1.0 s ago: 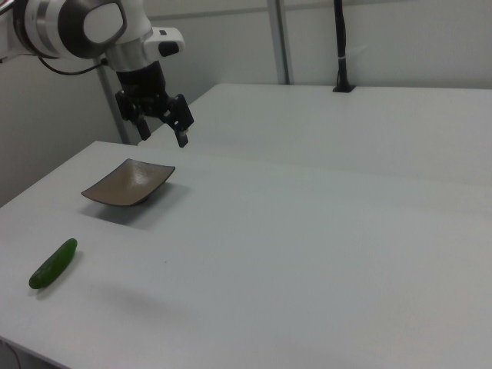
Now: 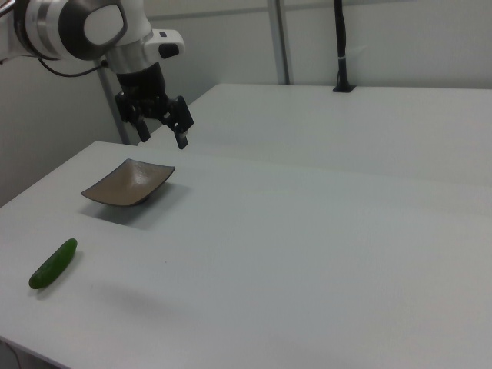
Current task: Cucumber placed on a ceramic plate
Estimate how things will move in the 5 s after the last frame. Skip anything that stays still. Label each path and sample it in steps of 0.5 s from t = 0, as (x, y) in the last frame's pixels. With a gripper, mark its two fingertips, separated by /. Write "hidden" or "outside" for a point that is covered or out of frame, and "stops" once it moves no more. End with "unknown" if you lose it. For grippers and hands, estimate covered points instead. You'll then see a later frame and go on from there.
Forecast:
gripper: (183, 146)/(149, 140) (172, 155)/(138, 150) (131, 155)/(96, 153) (75, 163)/(41, 160) (37, 204)/(2, 201) (41, 238)/(10, 233) (50, 257)/(21, 251) (58, 263)/(29, 259) (64, 272)/(39, 269) (57, 274)/(43, 273) (58, 271)/(44, 269)

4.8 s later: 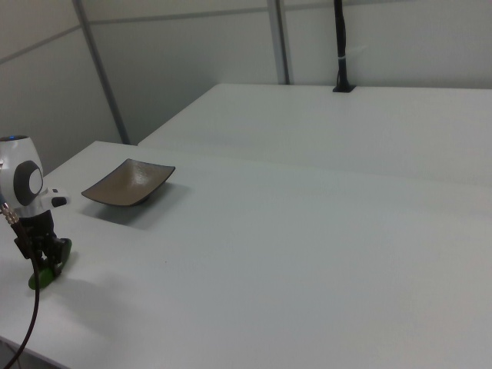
green cucumber: (51, 264) (53, 246) (76, 217) (100, 187) (113, 165) (116, 158) (123, 166) (130, 174) (133, 180) stops
gripper: (57, 274)/(44, 272) (60, 258)/(47, 257) (71, 230)/(58, 229) (111, 193)/(96, 191) (122, 176)/(109, 174) (124, 166)/(111, 163) (133, 175)/(121, 172) (138, 180)/(125, 177) (142, 178)/(118, 172) (136, 160)/(108, 154) (127, 143)/(98, 137)

